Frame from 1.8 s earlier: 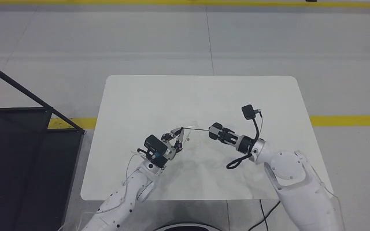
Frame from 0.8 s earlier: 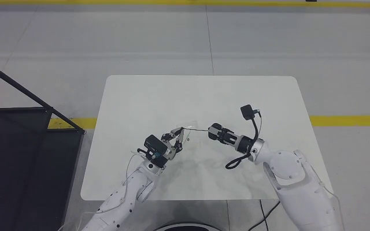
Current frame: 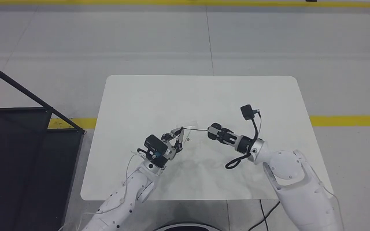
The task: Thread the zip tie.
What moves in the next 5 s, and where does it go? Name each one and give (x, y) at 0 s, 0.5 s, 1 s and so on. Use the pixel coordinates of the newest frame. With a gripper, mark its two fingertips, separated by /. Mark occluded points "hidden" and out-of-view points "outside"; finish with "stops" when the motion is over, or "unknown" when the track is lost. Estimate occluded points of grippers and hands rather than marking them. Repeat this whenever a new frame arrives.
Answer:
robot's right gripper: (208, 128)/(208, 128) (208, 128)/(208, 128) (209, 128)/(209, 128) (210, 128)/(210, 128) (210, 128)/(211, 128) (211, 128)/(211, 128) (215, 125)/(215, 126) (215, 125)/(215, 125) (213, 129)/(213, 129) stops

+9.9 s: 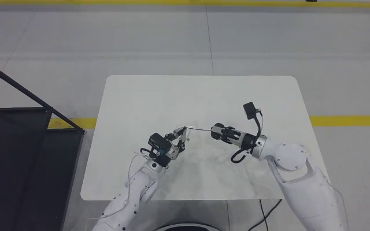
black zip tie: (199, 129) (198, 129) (201, 128) (203, 127) (205, 127) (205, 127) (202, 130) (200, 132) (201, 131) (206, 128) (210, 125)
robot's right gripper: (211, 128)/(211, 128) (211, 127)/(211, 127) (209, 126)/(209, 127) (211, 126)/(211, 126) (216, 125)/(216, 125) (217, 125)/(217, 125) (215, 132)/(215, 132) (212, 131)/(212, 131) (211, 130)/(211, 130) (210, 130)/(210, 130) (222, 125)/(222, 125)

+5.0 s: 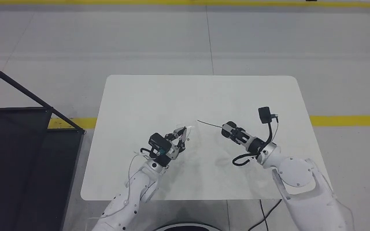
black zip tie: (210, 125) (208, 131) (202, 132) (199, 133) (198, 133) (198, 132) (198, 132) (197, 132) stops
robot's right gripper: (222, 125)/(222, 125) (219, 131)/(219, 131) (212, 132)/(212, 132) (210, 134)/(210, 134) (211, 133)/(211, 133) (211, 132)/(211, 132) (211, 132)/(211, 132) (207, 131)/(208, 131) (208, 131)/(209, 131) (207, 131)/(207, 131) (204, 130)/(204, 130)

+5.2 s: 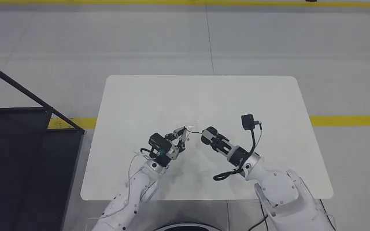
black zip tie: (194, 132) (191, 131) (192, 131) (195, 133) (198, 133) (198, 130) (206, 129) (203, 131) (199, 132) stops
robot's right gripper: (202, 131)/(202, 131) (201, 130)/(201, 130) (203, 130)/(203, 130) (207, 133)/(207, 133) (210, 133)/(210, 133) (211, 131)/(211, 131) (217, 130)/(217, 130) (214, 133)/(215, 133) (211, 132)/(211, 132) stops

